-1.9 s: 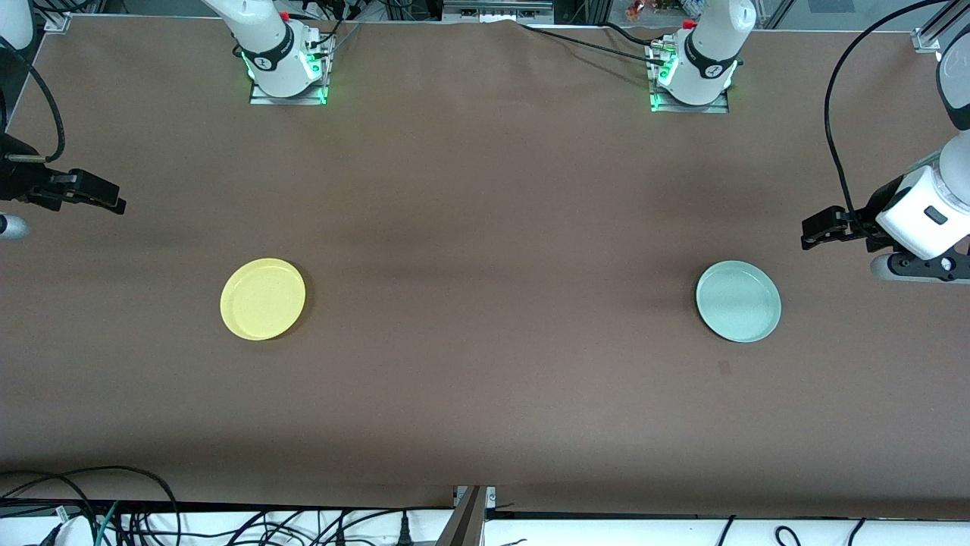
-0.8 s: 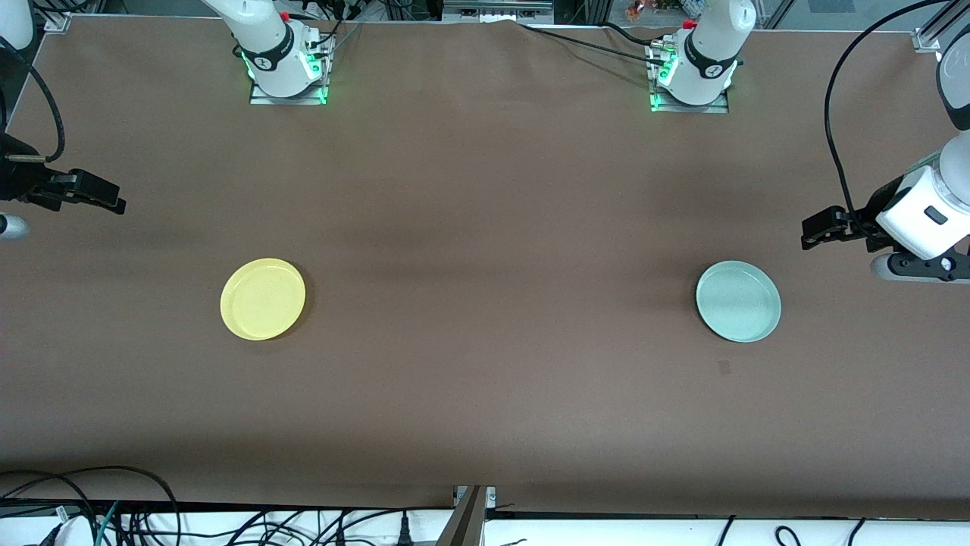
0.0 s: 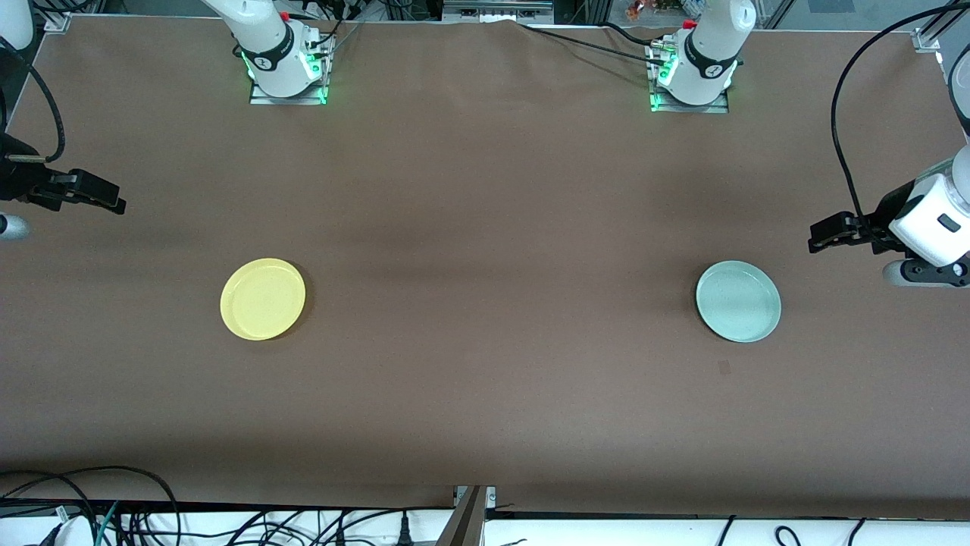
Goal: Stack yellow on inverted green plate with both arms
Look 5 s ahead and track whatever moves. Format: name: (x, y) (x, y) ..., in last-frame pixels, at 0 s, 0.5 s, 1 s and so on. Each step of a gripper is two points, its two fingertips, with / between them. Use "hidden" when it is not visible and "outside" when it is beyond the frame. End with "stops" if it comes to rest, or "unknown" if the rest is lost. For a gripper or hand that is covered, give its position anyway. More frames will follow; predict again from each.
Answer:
pale green plate: (738, 302) (738, 302) (738, 302) (738, 302) (738, 302) (738, 302) (738, 302) (738, 302) (736, 301) (732, 304) (716, 324)
robot's left gripper: (812, 246)/(870, 248) (828, 257)/(880, 256) (829, 298)/(871, 299) (784, 329)/(821, 331) (779, 325)/(815, 331) (771, 311)/(805, 317) (764, 302)/(798, 307) (754, 306)/(787, 310) (757, 308)/(773, 311) (766, 311)/(767, 311) (761, 331)/(762, 332)

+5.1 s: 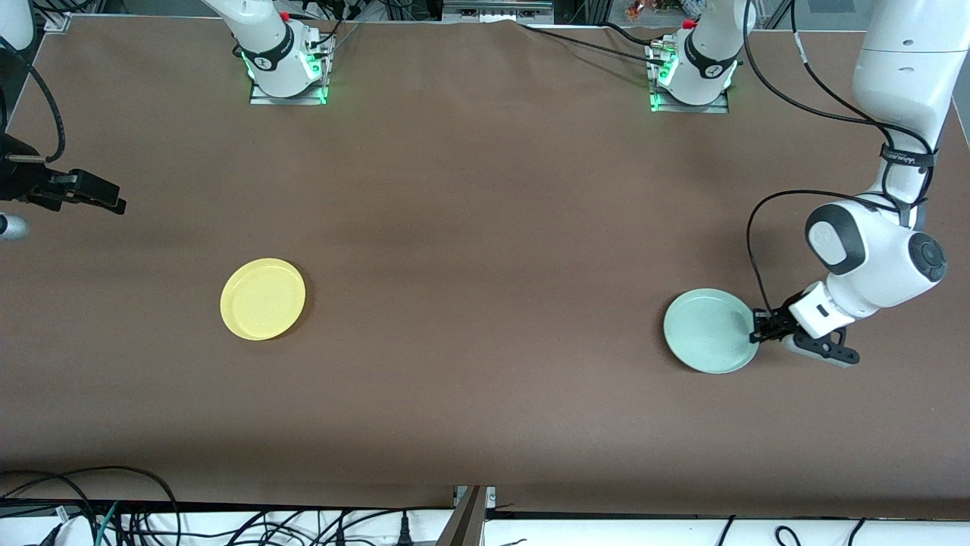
pale green plate: (711, 331) (662, 344) (587, 357) (552, 368) (537, 366) (528, 361) (512, 346) (488, 320) (472, 300) (466, 298) (477, 310)
robot's left gripper: (751, 340)/(753, 340) (705, 360)/(706, 360) (629, 371)/(630, 371) (587, 380)/(588, 381) (558, 372)/(559, 372) (537, 366)/(538, 367) (523, 351)/(523, 351) (480, 304)/(489, 310) (457, 272)/(479, 282) (440, 270)/(475, 280) (447, 284)/(486, 293)

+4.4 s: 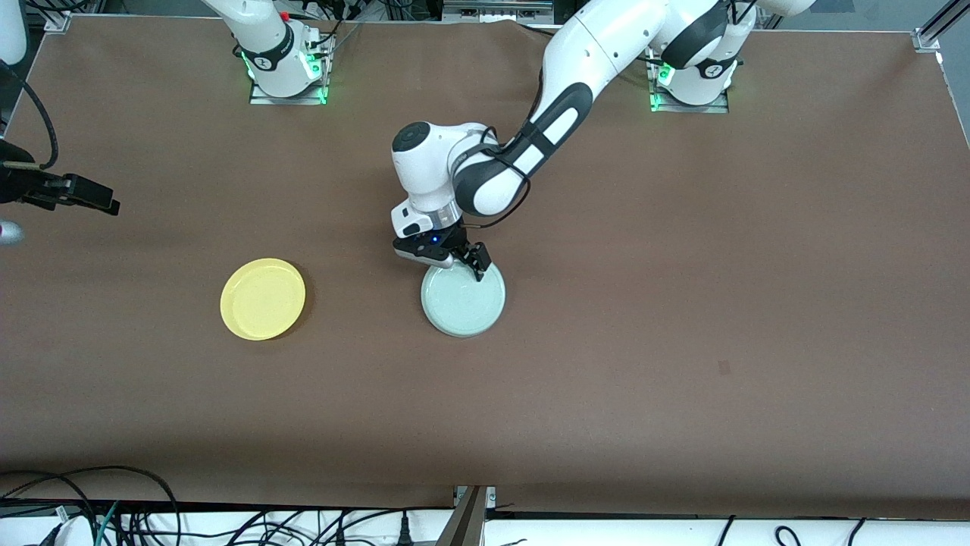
pale green plate: (464, 296) (475, 307) (486, 319) (497, 332) stops
yellow plate: (262, 299) (262, 299) (262, 299) (262, 299) (262, 299) (262, 299) (263, 301) (264, 303) (341, 316) (437, 332) (485, 341)
robot's left gripper: (445, 267)/(478, 276) (444, 284)/(483, 293) (449, 284)/(489, 293) (473, 279)/(511, 292) (528, 314)/(577, 320) (670, 312)/(726, 303) (834, 289)/(891, 288) (834, 257)/(892, 258) (821, 253)/(878, 254) stops
robot's right gripper: (57, 204)/(114, 209) (70, 217)/(126, 221) (70, 216)/(126, 221) (70, 216)/(126, 221) (93, 244)/(146, 248) (156, 296)/(198, 301) (205, 301)/(232, 303) (224, 300)/(225, 300) (263, 316)/(264, 316) (409, 318)/(410, 319) (446, 324)/(448, 325)

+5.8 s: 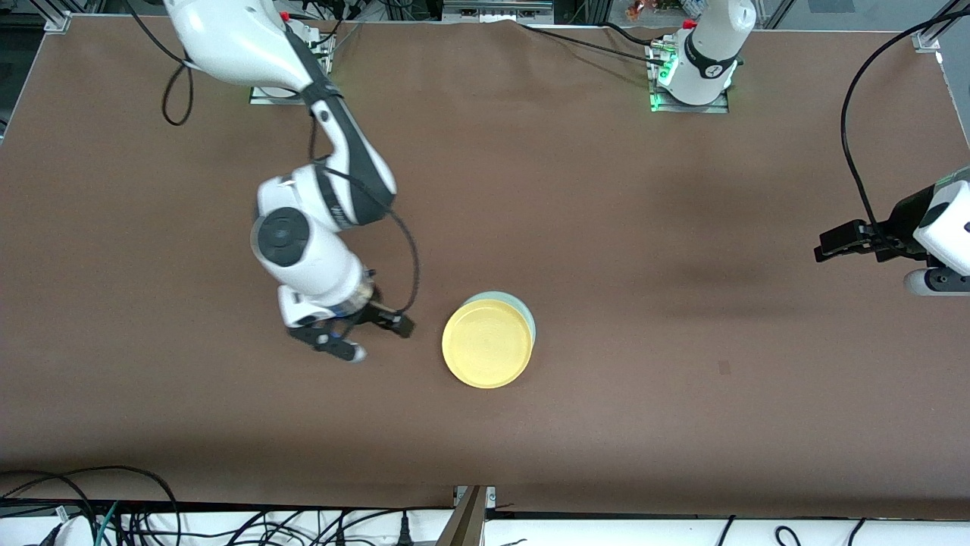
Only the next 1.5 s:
robot's right gripper: (365, 316)/(405, 333) (201, 310)/(249, 325) (121, 256)/(175, 266) (97, 225)/(153, 231)

